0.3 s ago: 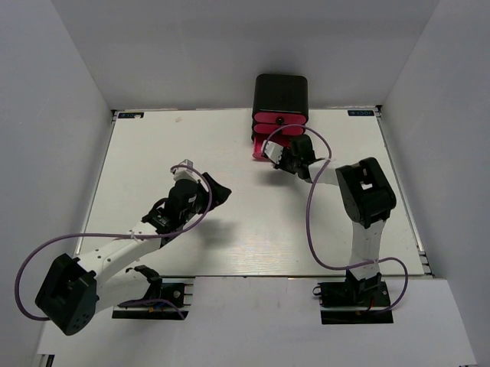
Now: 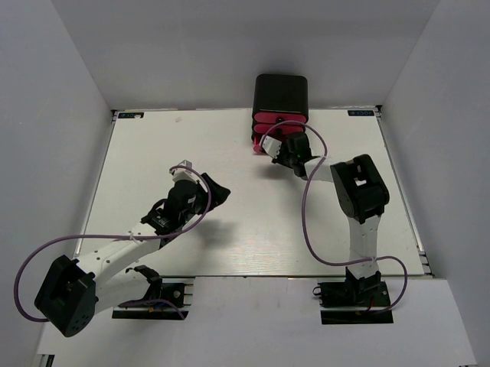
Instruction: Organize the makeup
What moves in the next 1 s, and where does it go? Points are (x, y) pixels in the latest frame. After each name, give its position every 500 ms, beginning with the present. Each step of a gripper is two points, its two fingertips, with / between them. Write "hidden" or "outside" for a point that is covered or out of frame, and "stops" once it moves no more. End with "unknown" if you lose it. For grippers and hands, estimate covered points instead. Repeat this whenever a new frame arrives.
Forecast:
robot's right gripper: (285, 154)/(285, 154) (284, 144)/(284, 143) (282, 156)/(285, 152)

